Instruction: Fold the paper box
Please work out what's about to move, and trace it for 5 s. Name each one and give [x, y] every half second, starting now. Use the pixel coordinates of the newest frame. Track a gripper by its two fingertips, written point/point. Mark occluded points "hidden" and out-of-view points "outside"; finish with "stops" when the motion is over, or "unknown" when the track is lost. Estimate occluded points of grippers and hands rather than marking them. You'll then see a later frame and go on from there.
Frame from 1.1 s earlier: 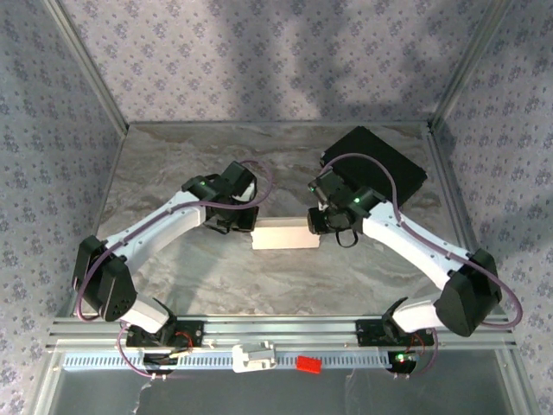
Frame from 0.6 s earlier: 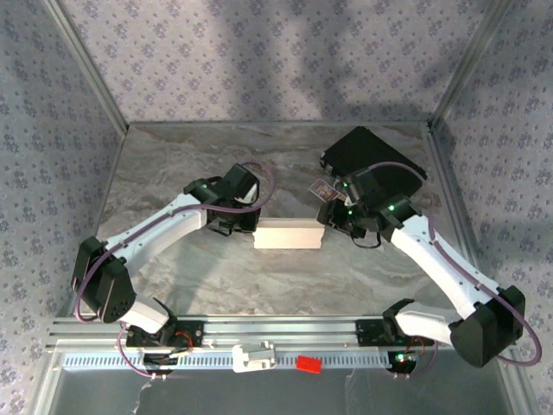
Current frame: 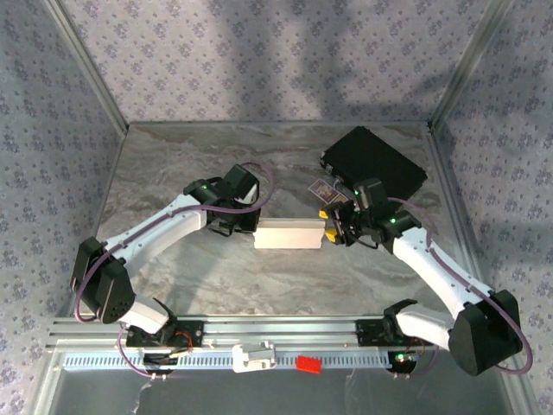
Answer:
white paper box: [289, 233] [288, 233] [287, 233] [287, 233] [287, 233] [287, 233] [287, 233] [288, 234] [282, 232] [271, 228] [261, 224]
robot's left gripper: [252, 228]/[252, 228] [252, 228]/[252, 228] [240, 223]/[250, 219] [246, 226]/[254, 221] [248, 229]/[254, 225] [251, 228]/[254, 227] [252, 228]/[255, 227] [253, 228]/[256, 227] [248, 235]/[255, 233] [220, 220]/[228, 217] [216, 218]/[222, 215]
robot's right gripper: [322, 215]/[327, 231] [322, 223]/[325, 232] [322, 227]/[324, 233] [322, 228]/[324, 233] [322, 229]/[324, 234] [322, 228]/[324, 231] [322, 214]/[331, 236] [310, 216]/[317, 238] [306, 221]/[310, 230] [288, 207]/[292, 215] [278, 207]/[289, 221]

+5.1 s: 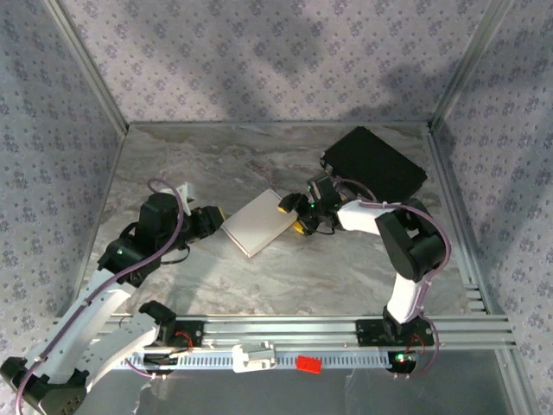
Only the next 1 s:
robot's left gripper: [216, 216]/[222, 214] [204, 202]/[224, 194] [157, 215]/[189, 206]
robot's right gripper: [281, 208]/[294, 224] [338, 176]/[368, 191] [380, 220]/[412, 226]

